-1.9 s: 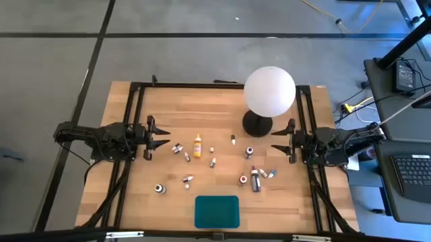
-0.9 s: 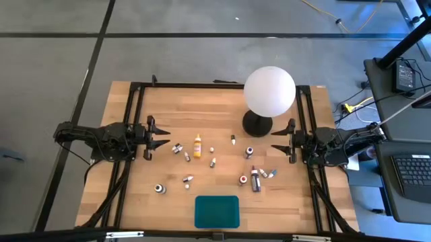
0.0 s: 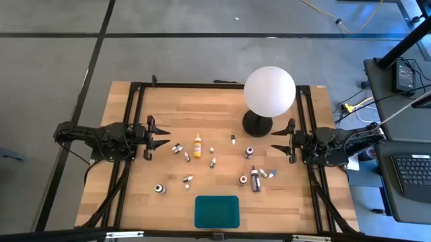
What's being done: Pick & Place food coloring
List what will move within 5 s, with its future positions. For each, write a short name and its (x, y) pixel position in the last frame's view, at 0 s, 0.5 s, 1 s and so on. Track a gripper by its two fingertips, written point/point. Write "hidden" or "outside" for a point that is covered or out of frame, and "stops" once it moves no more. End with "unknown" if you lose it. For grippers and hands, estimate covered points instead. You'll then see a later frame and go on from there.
robot's left gripper: (171, 134)/(170, 141) (171, 134)/(170, 141) (171, 134)/(170, 141) (171, 134)/(170, 141) (171, 134)/(170, 141) (171, 134)/(170, 141) (171, 134)/(170, 141) (171, 131)/(170, 140) (171, 132)/(170, 143) (167, 125)/(165, 136) (186, 137)/(185, 148)

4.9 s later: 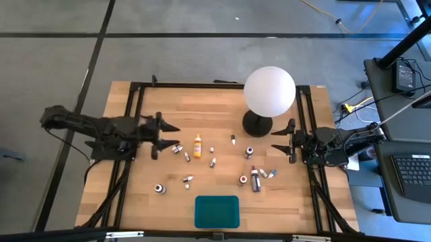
white-capped dark food coloring bottle: (160, 189) (160, 189) (160, 189) hidden hidden hidden hidden (178, 187) hidden hidden hidden
robot's left gripper: (181, 131)/(181, 142) (180, 160)/(183, 170) (155, 180)/(163, 188) (154, 183)/(162, 190) (154, 184)/(161, 191) (156, 186)/(160, 190) (160, 186)/(163, 191) (184, 180)/(185, 186) (201, 188)/(201, 194) (200, 197)/(200, 204) (201, 198)/(201, 204)

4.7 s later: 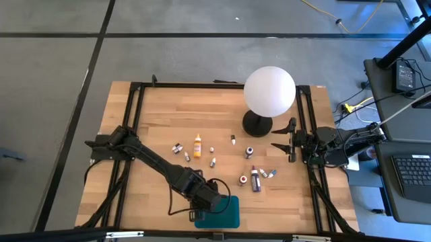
robot's left gripper: (201, 196)/(201, 203) (200, 199)/(200, 205) (197, 197)/(198, 203) (198, 196)/(199, 203) (194, 197)/(195, 204) (200, 164)/(202, 171) (204, 161)/(205, 169) (190, 144)/(194, 153) (200, 160)/(201, 170) (192, 155)/(192, 165) (190, 154)/(189, 164)
robot's right gripper: (270, 144)/(271, 133) (270, 144)/(271, 133) (270, 144)/(271, 133) (270, 144)/(271, 133) (270, 144)/(271, 133) (270, 144)/(271, 133) (270, 144)/(271, 133) (270, 144)/(271, 133) (272, 148)/(271, 137) (260, 149)/(259, 138) (247, 154)/(248, 144)

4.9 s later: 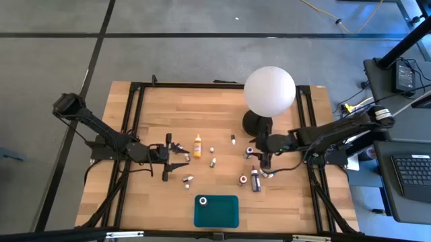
white-capped dark food coloring bottle: (249, 153) (249, 153) (249, 153) (247, 151) (244, 150) (236, 163) (226, 180) (215, 197) (213, 201) stops
robot's right gripper: (249, 153)/(250, 143) (248, 156)/(249, 146) (247, 156)/(248, 146) (248, 155)/(249, 148) (246, 152)/(247, 147) (230, 170)/(229, 164) (219, 210)/(216, 204) (213, 204)/(212, 198) stops

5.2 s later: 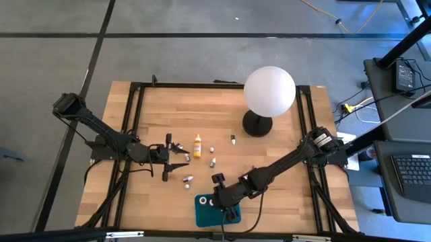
robot's left gripper: (190, 154)/(189, 164) (190, 154)/(189, 164) (190, 154)/(189, 164) (190, 154)/(189, 164) (190, 154)/(189, 164) (190, 154)/(189, 164) (190, 154)/(189, 165) (190, 154)/(189, 164) (189, 144)/(190, 157) (193, 128)/(199, 136) (197, 129)/(204, 134)
robot's right gripper: (213, 206)/(211, 199) (212, 206)/(209, 199) (212, 207)/(209, 198) (213, 209)/(208, 197) (213, 210)/(209, 198) (229, 204)/(225, 190) (260, 183)/(258, 169) (269, 171)/(267, 158) (269, 167)/(268, 155) (268, 164)/(268, 152) (268, 164)/(268, 152)

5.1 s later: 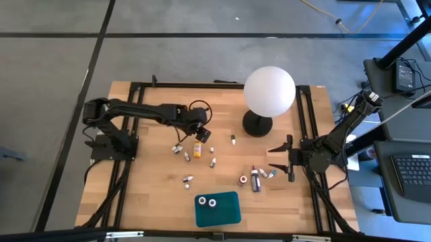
yellow food coloring bottle: (197, 147) (197, 147) (197, 147) (194, 147) (200, 141) (205, 140) (210, 190) (207, 221) (206, 220) (205, 215) (204, 212)
robot's left gripper: (196, 131)/(204, 136) (195, 137)/(203, 141) (195, 140)/(201, 143) (197, 140)/(200, 142) (204, 129)/(208, 132) (208, 136)/(211, 141) (217, 187)/(218, 194) (212, 217)/(212, 224) (211, 216)/(211, 223) (209, 212)/(210, 219) (208, 208)/(209, 214)

